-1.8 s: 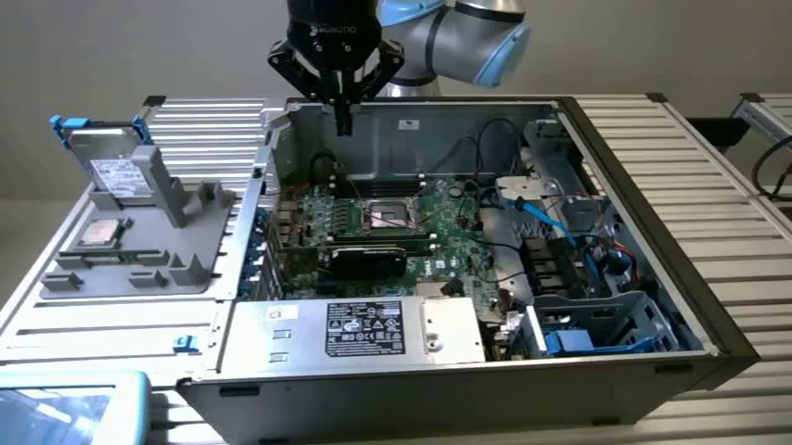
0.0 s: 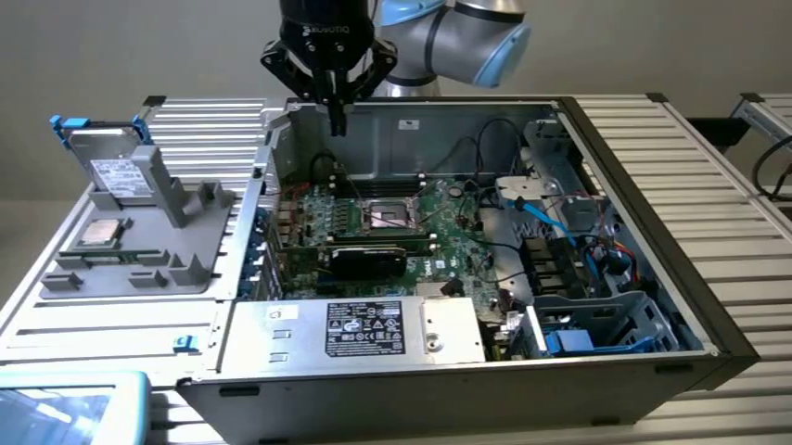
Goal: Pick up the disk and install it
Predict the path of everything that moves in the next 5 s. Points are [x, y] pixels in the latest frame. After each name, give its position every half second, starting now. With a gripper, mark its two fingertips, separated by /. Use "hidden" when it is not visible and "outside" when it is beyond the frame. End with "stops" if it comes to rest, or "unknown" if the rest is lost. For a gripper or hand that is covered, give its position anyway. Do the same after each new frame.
gripper: [339, 132]/[338, 132] [328, 133]/[327, 133] [315, 133]/[314, 133] [299, 133]/[299, 133] [284, 134]/[284, 134] [270, 134]/[269, 134] [255, 135]/[254, 135] [234, 135]/[234, 135] [216, 136]/[215, 136] [201, 136]/[200, 136] [183, 136]/[183, 136]

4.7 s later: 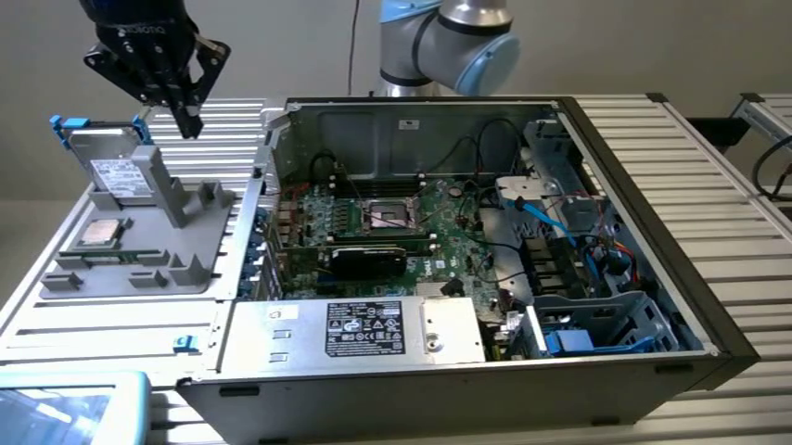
gripper: [194, 136]/[193, 136] [177, 135]/[176, 135] [164, 131]/[164, 131] [160, 123]/[159, 123] [154, 117]/[154, 117] [146, 113]/[145, 113] [136, 110]/[135, 110] [124, 107]/[123, 107] [111, 104]/[111, 104] [100, 102]/[100, 102] [92, 99]/[91, 99]

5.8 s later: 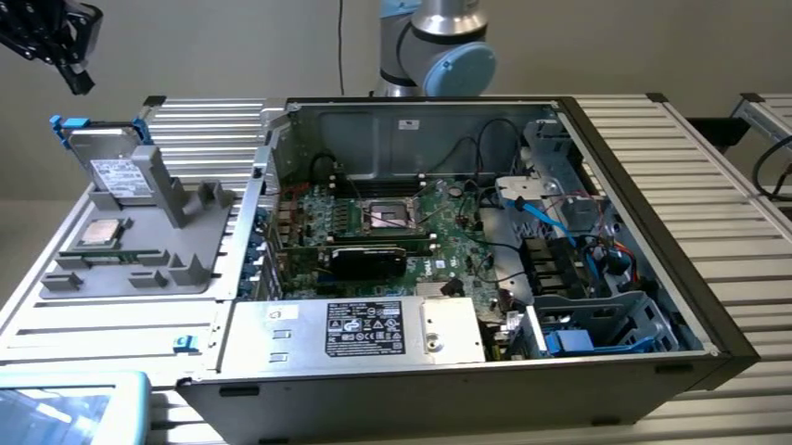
gripper: [87, 95]/[86, 95] [83, 93]/[82, 93] [79, 91]/[78, 91] [74, 88]/[74, 88] [70, 87]/[69, 87] [65, 86]/[64, 86] stops

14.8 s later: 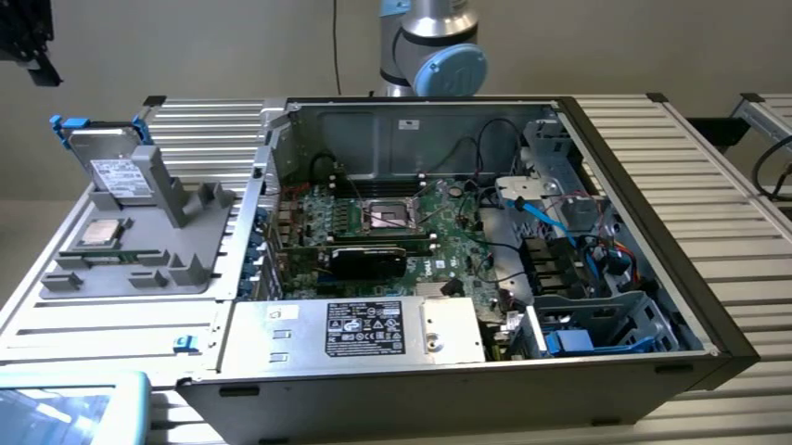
gripper: [54, 90]/[53, 90] [53, 91]/[53, 91] [53, 91]/[53, 91] [55, 90]/[52, 92] [60, 84]/[46, 97] [62, 82]/[44, 101] [65, 88]/[46, 107] [69, 95]/[51, 113] [74, 101]/[56, 120] [78, 107]/[61, 126] [81, 113]/[65, 132]

